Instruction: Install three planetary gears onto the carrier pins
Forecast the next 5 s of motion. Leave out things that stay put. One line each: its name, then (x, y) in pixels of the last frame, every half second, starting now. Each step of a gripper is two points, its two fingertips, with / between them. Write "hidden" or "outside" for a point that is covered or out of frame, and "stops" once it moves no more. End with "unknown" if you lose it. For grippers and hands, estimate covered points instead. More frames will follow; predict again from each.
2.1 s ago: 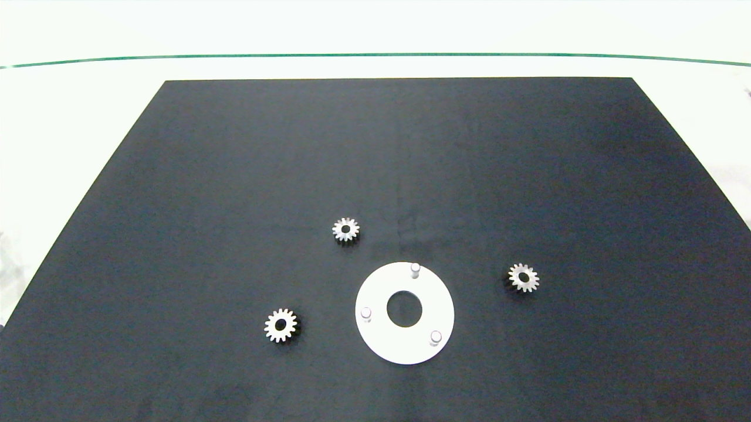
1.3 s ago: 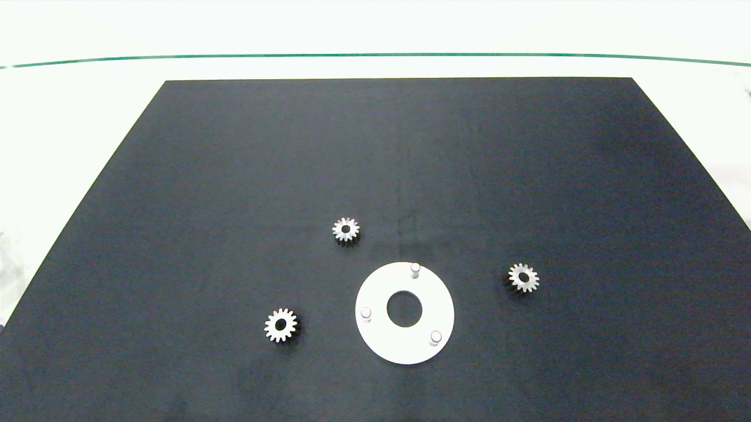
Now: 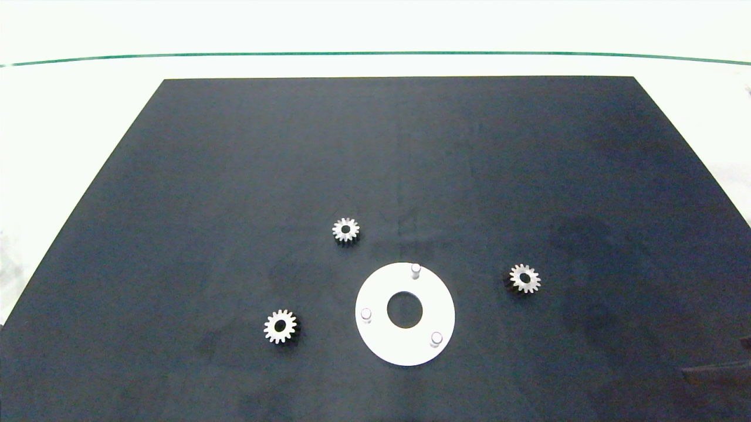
robot's left gripper: outside outside/(82, 405) (1, 378)/(91, 403) (0, 378)/(90, 403) outside/(90, 402) outside/(89, 403) outside/(87, 403) stops
robot's right gripper: (687, 367)/(747, 335) (601, 302)/(655, 279) (550, 289)/(598, 271) (522, 283)/(567, 265) (527, 288)/(571, 262) (520, 283)/(563, 253) (510, 294)/(548, 256) (515, 295)/(551, 254) (515, 296)/(551, 254) (512, 294)/(545, 256) (512, 291)/(538, 259)

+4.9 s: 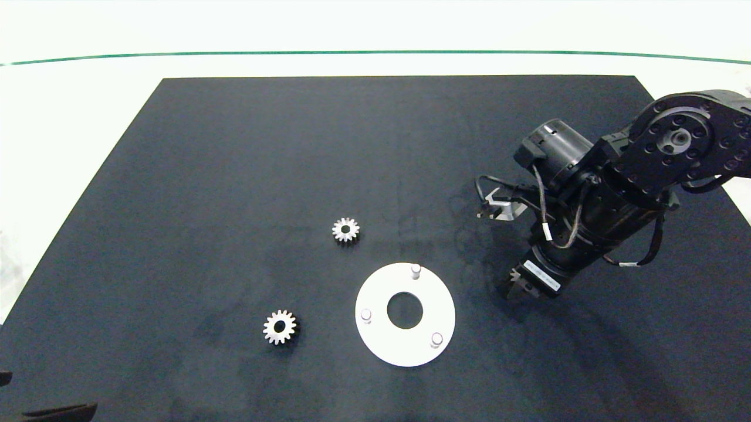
small silver gear: (523, 279) (523, 279) (523, 279) (521, 278) (510, 272) (486, 280) (454, 297) (438, 318) (454, 327) (441, 328) (439, 331)
robot's left gripper: outside/(83, 405) outside/(82, 405) outside/(82, 405) outside/(79, 407) outside/(79, 408) outside/(73, 415) outside/(67, 414) outside/(47, 413) outside/(40, 411) stops
robot's right gripper: (511, 292)/(538, 258) (517, 288)/(538, 261) (517, 283)/(533, 262) (519, 281)/(529, 268) (515, 279)/(523, 267) (480, 275)/(488, 261) (449, 299)/(456, 283) (437, 328)/(442, 309) (454, 335)/(458, 315) (440, 336)/(444, 316) (438, 344)/(442, 323)

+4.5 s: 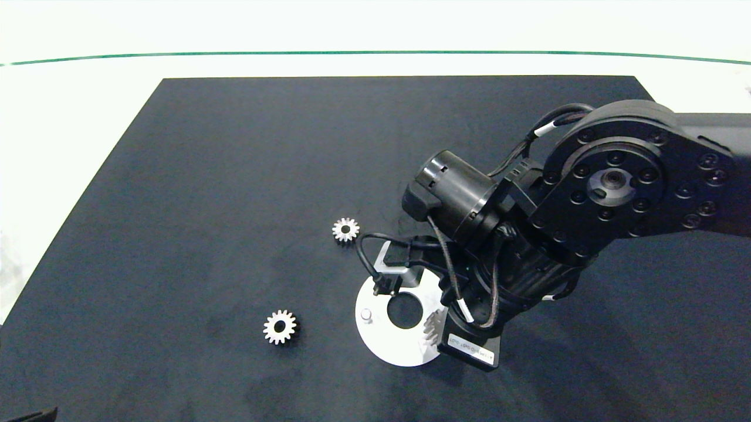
robot's left gripper: outside/(40, 411) outside/(41, 411) outside/(40, 412) outside/(41, 411) outside/(41, 412) outside/(43, 414) outside/(45, 413) outside (36, 418)/outside (149, 367)/outside (203, 348)/(251, 417)
robot's right gripper: (439, 337)/(444, 317) (439, 343)/(443, 323) (435, 343)/(439, 323) (433, 346)/(437, 326) (430, 361)/(439, 317) (426, 379)/(442, 302) (409, 335)/(435, 269) (435, 285)/(473, 239) (503, 218)/(547, 185) (547, 199)/(590, 170) (576, 188)/(617, 162)

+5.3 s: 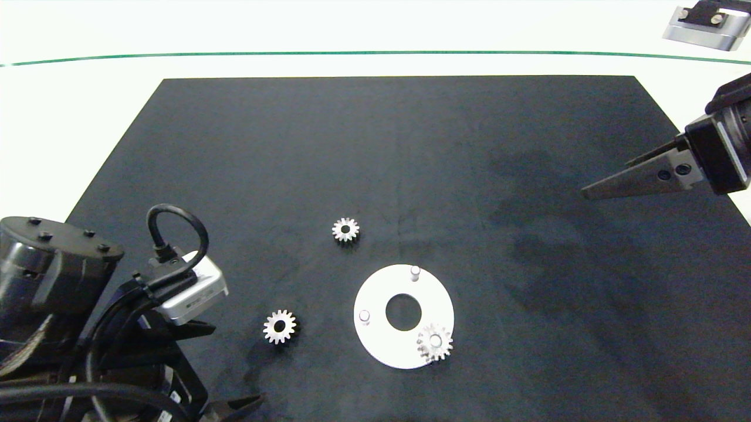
small silver gear: (280, 326) (280, 326) (280, 326) (280, 326) (280, 326) (281, 326) (284, 329) (286, 331) (288, 327) (291, 319) (302, 323)
robot's left gripper: (209, 328)/(258, 389) (231, 322)/(280, 376) (256, 310)/(304, 359) (261, 315)/(307, 362) (267, 315)/(306, 354) (273, 315)/(304, 347) (276, 319)/(300, 343) (280, 322)/(297, 339) (284, 326)/(293, 336) (286, 311)/(296, 321) (298, 315)/(308, 326)
robot's right gripper: (586, 186)/(627, 159) (597, 188)/(637, 162) (604, 188)/(644, 162) (606, 190)/(645, 165) (607, 194)/(644, 169) stops

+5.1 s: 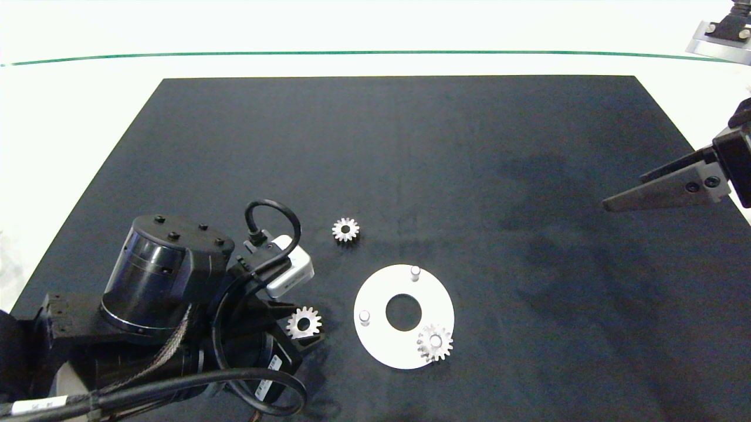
small silver gear: (435, 342) (435, 342) (435, 342) (435, 342) (435, 342) (430, 343) (420, 343) (409, 341) stops
small silver gear: (304, 324) (334, 316) (356, 313) (370, 318) (376, 321) (379, 314) (371, 303) (360, 292) (352, 294) (343, 287) (343, 295)
silver carrier ring with three pins: (404, 316) (404, 316) (404, 316) (404, 316) (404, 316) (401, 315) (395, 313) (389, 311) stops
robot's left gripper: (301, 315)/(311, 326) (332, 305)/(342, 316) (355, 302)/(365, 313) (369, 311)/(380, 323) (374, 310)/(385, 321) (371, 305)/(381, 315) (360, 283)/(370, 292) (356, 277)/(366, 286) (348, 285)/(358, 295) (338, 276)/(348, 286) (340, 288)/(350, 298)
robot's right gripper: (606, 198)/(642, 172) (608, 194)/(645, 170) (614, 191)/(652, 169) (623, 188)/(661, 166) (625, 189)/(663, 167) (624, 193)/(661, 171) stops

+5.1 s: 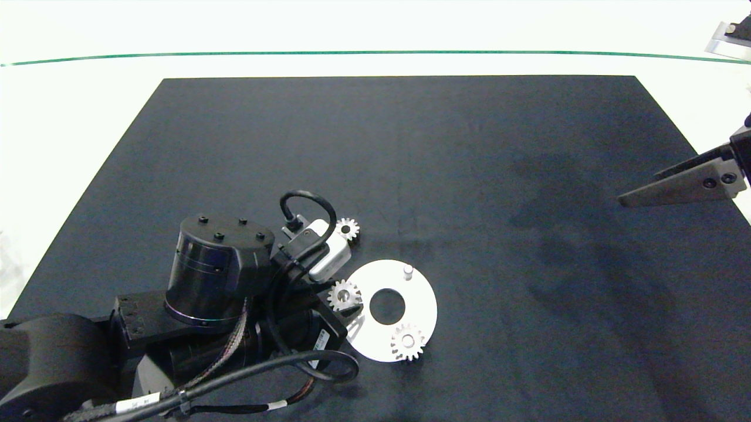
small silver gear: (344, 297) (349, 297) (351, 297) (350, 293) (347, 290) (344, 300) (348, 301) (349, 303) (350, 308) stops
robot's left gripper: (341, 289)/(350, 298) (346, 290)/(356, 300) (348, 290)/(358, 300) (346, 283)/(356, 293) (342, 281)/(353, 291) (341, 292)/(351, 302) (345, 291)/(355, 301) (345, 295)/(354, 305) (347, 299)/(357, 310) (330, 276)/(380, 329) (329, 270)/(382, 321)

